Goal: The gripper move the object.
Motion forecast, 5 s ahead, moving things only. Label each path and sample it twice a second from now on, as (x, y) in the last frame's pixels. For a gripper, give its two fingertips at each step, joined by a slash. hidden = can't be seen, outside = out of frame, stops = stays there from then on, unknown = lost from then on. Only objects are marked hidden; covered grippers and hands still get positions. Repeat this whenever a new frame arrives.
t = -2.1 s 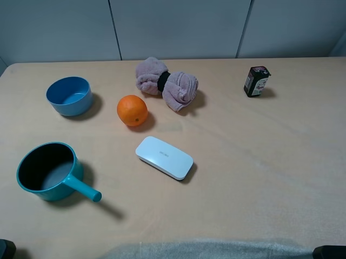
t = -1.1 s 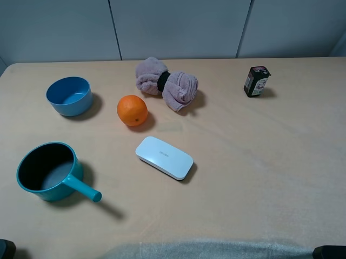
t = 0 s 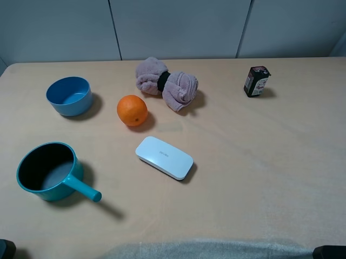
black robot gripper: outside (337, 71)/(345, 76) (317, 61)/(342, 65) (290, 47)/(335, 49) (271, 57)/(312, 62) (259, 62)/(296, 66) (252, 67)/(286, 68) (248, 70)/(279, 70) (247, 73)/(278, 72) (245, 75)/(275, 74) (240, 83)/(269, 81)

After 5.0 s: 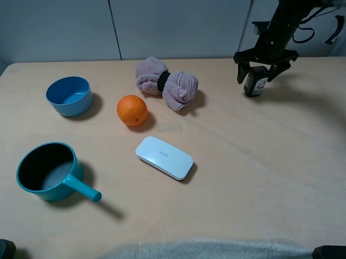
small black box with white labels: (257, 81) (257, 81) (257, 81) (256, 82) (256, 82) (255, 82) (258, 63) (261, 40) (245, 29) (211, 34) (185, 41)
black robot gripper: (240, 84)/(269, 82) (240, 90)/(269, 88) (240, 93)/(268, 91) (242, 93)/(266, 91) (244, 93)/(265, 91) (245, 93)/(263, 91) (248, 74)/(266, 73) (251, 51)/(269, 50) (235, 41)/(254, 38) (204, 48)/(223, 42) (179, 55)/(197, 48)

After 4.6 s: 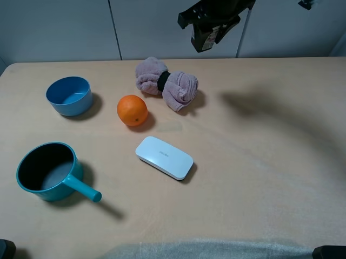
small black box with white labels: (205, 36) (180, 43) (175, 61) (172, 73) (171, 83) (176, 96) (178, 108) (175, 110) (174, 109) (175, 113) (175, 114)
black robot gripper: (198, 49)/(217, 43) (175, 57)/(193, 49) (170, 75)/(188, 66) (168, 87)/(186, 78) (167, 96)/(185, 87) (172, 109)/(189, 100) (174, 121)/(191, 112) (171, 124)/(188, 114) (170, 123)/(187, 113) (171, 127)/(188, 117) (171, 128)/(188, 118)

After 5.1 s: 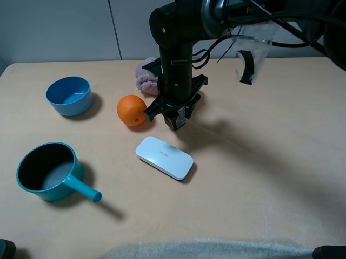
black robot gripper: (171, 128)/(188, 118) (170, 131)/(192, 115) (169, 126)/(198, 106) (172, 100)/(205, 80) outside outside outside outside outside outside outside

